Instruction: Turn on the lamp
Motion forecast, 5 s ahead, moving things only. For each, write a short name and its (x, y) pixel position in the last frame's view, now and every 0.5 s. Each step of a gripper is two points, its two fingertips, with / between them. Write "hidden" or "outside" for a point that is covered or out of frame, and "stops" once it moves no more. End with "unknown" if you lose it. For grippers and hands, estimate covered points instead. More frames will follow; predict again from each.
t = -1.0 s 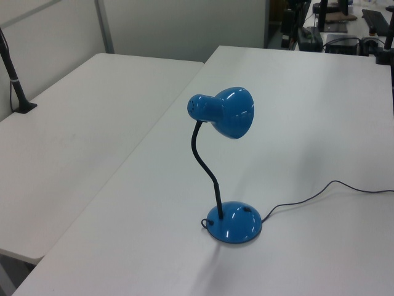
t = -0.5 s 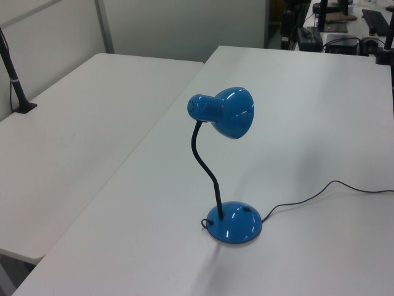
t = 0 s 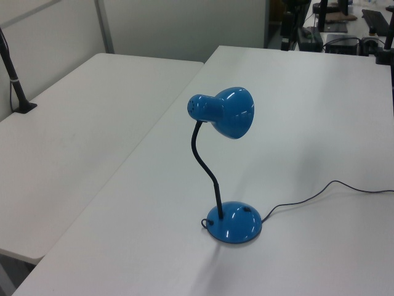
gripper: (292, 41)/(285, 51) (293, 44)/(289, 55) (295, 72)/(300, 82) (289, 117)/(289, 117) (268, 158)/(268, 158) (258, 186)/(258, 186) (250, 197)/(250, 197) (250, 207)/(250, 207) (244, 210)/(244, 210) (253, 209)/(252, 209) (292, 156)/(288, 158)

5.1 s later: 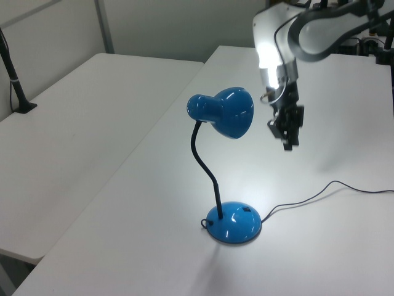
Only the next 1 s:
gripper: (295, 145)/(289, 150) (306, 67)/(299, 76) (305, 40)/(299, 48)

